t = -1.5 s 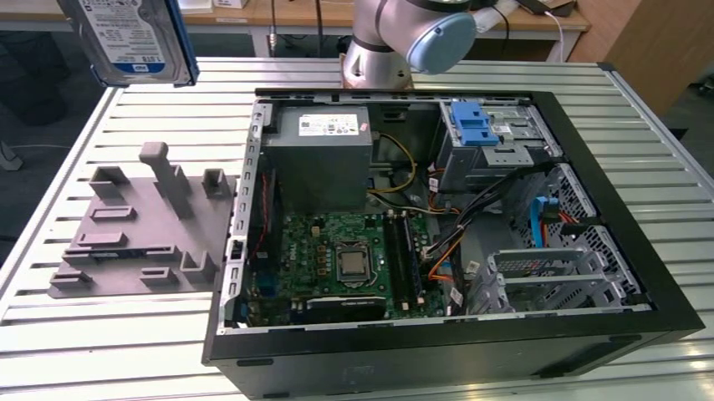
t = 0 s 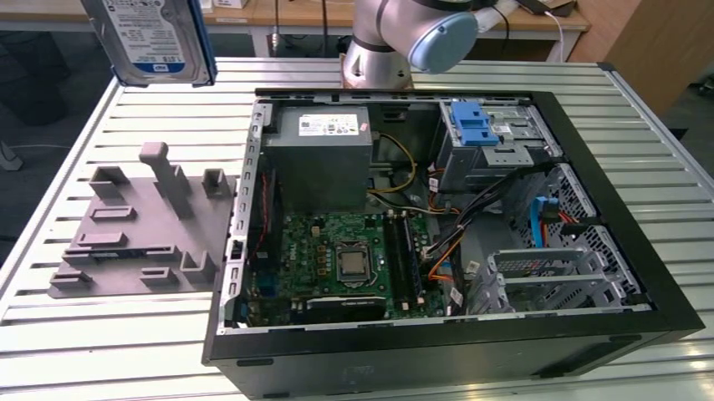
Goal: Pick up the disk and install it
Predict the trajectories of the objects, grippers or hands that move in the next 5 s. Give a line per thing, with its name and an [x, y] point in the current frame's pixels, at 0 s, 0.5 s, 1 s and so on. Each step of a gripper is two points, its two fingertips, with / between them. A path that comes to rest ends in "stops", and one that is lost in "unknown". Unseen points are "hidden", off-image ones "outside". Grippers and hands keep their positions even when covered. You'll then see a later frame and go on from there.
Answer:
hard disk in blue caddy: [152, 25] [158, 25] [165, 25] [171, 25] [178, 25] [185, 25] [191, 25] [198, 25] [205, 25] [212, 25] [219, 25]

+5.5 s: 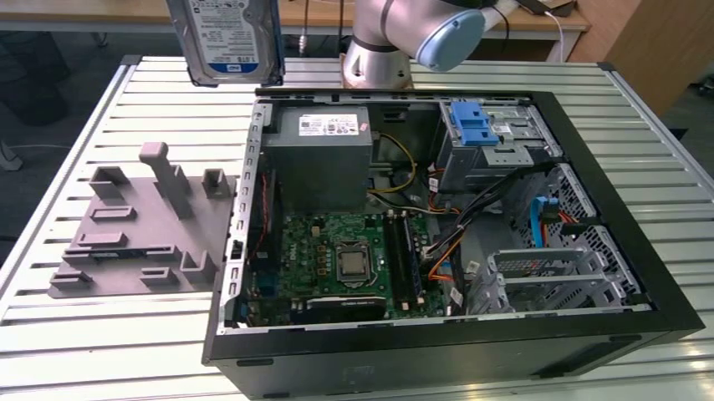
hard disk in blue caddy: [226, 25] [234, 25] [242, 25] [250, 25] [258, 25] [265, 25] [269, 25] [271, 26] [270, 28] stops

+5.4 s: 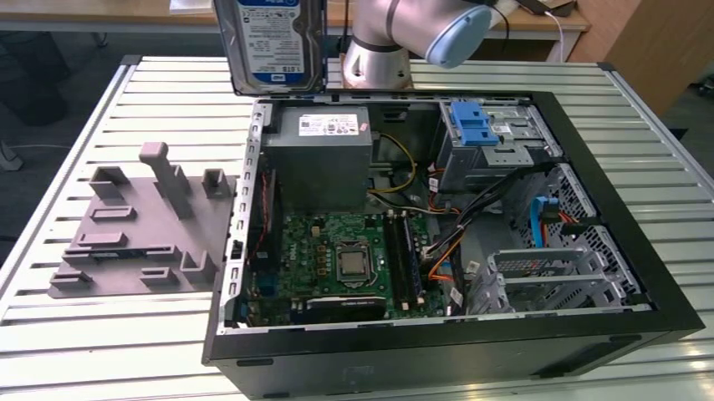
hard disk in blue caddy: [272, 33] [280, 33] [287, 33] [293, 33] [297, 33] [298, 35] [298, 37] [299, 38] [303, 39] [312, 39] [317, 40]
black robot gripper: outside outside outside outside outside outside outside outside [261, 5]/[264, 0] [270, 5]/[273, 0] [276, 7]/[278, 1]

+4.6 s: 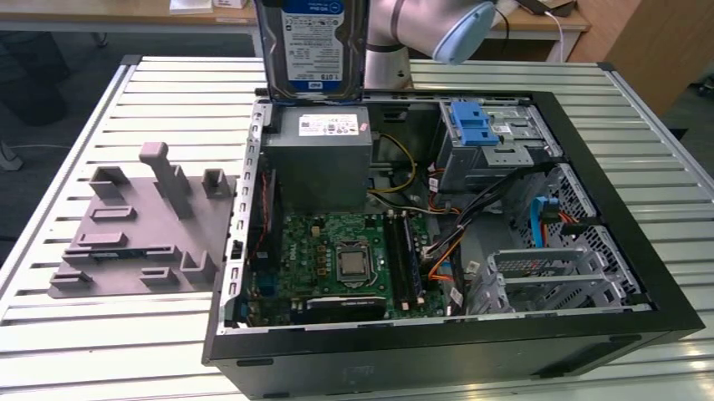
hard disk in blue caddy: [314, 39] [318, 41] [322, 43] [326, 45] [328, 48] [333, 50] [342, 50] [351, 50] [361, 50] [370, 50] [379, 50]
black robot gripper: [272, 6]/[274, 0] [277, 8]/[279, 1] [282, 10]/[284, 2] [287, 12]/[289, 3] [288, 15]/[290, 6] [293, 17]/[295, 8] [303, 18]/[304, 9] [313, 18]/[314, 9] [323, 18]/[324, 9] [333, 18]/[334, 9] [344, 18]/[344, 9]

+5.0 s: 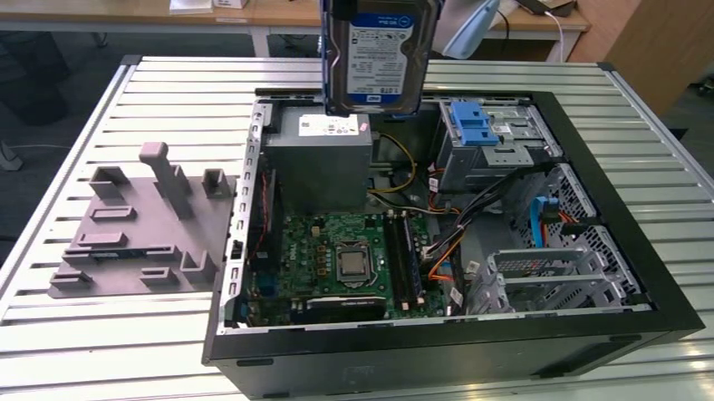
hard disk in blue caddy: [379, 50] [388, 49] [395, 50] [397, 53] [399, 56] [402, 60] [404, 62] [406, 64] [408, 67] stops
black robot gripper: [344, 18]/[344, 9] [353, 18]/[353, 9] [360, 19]/[360, 10] [363, 22]/[363, 13] [366, 26]/[365, 16] [369, 30]/[367, 20] [370, 33]/[369, 23] [372, 36]/[371, 25] [373, 38]/[372, 28] stops

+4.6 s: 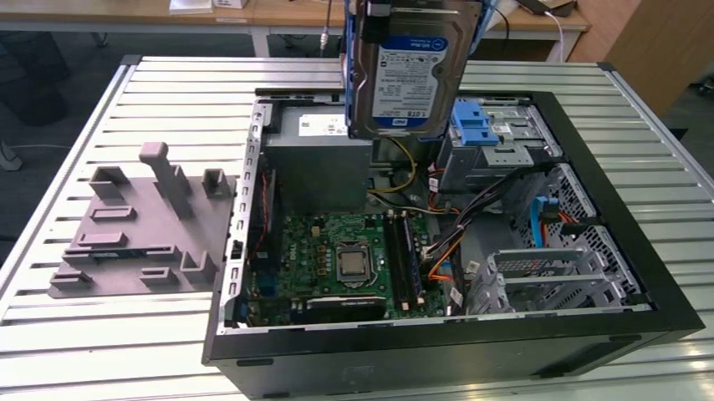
hard disk in blue caddy: [411, 69] [411, 70] [411, 72] [412, 73] [413, 73] [413, 74] [413, 74] [414, 74] [415, 77] [416, 81] [417, 85]
black robot gripper: [375, 41]/[374, 31] [376, 43]/[375, 33] [377, 44]/[376, 34] [377, 45]/[376, 35] [377, 46]/[376, 36] [377, 46]/[376, 36] [377, 46]/[376, 36] [378, 48]/[377, 38] [379, 51]/[377, 41] [379, 56]/[378, 45] [379, 60]/[378, 49]

